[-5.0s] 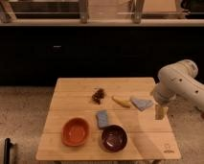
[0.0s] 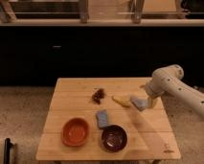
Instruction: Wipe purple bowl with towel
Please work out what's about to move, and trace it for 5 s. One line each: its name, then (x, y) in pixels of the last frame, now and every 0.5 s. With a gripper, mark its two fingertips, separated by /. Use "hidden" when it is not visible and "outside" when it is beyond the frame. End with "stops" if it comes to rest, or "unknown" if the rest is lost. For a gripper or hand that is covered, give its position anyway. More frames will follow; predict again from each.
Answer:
robot's right gripper: (149, 105)/(141, 86) (147, 105)/(139, 87) (146, 106)/(138, 88) (145, 107)/(137, 89) (144, 107)/(136, 90) (143, 107)/(136, 90) (142, 106)/(135, 90) (141, 105)/(135, 92) (139, 101)/(136, 95) (138, 97)/(137, 95) (142, 97)/(137, 87)

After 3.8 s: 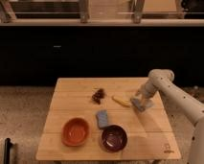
blue-gray towel: (142, 104) (142, 104) (142, 104) (142, 104) (142, 105) (142, 107) (142, 107) (142, 108) (142, 108) (142, 107) (143, 107)
robot's right gripper: (140, 103)/(136, 93) (138, 99)/(137, 97) (140, 96)/(137, 90) (143, 102)/(135, 86) (142, 107)/(135, 90) (142, 108)/(135, 91) (143, 109)/(136, 92) (144, 111)/(136, 94) (144, 112)/(137, 95) (143, 110)/(138, 99) (141, 105)/(140, 104)

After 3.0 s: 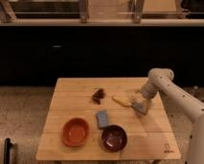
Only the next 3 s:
blue-gray towel: (142, 107) (142, 108) (142, 108) (142, 107) (143, 107) (143, 104) (143, 102)
robot's right gripper: (143, 109)/(136, 92) (144, 111)/(136, 94) (144, 112)/(137, 95) (143, 110)/(138, 99) (141, 105)/(140, 104) (141, 104)/(141, 103) (142, 102)/(142, 101)

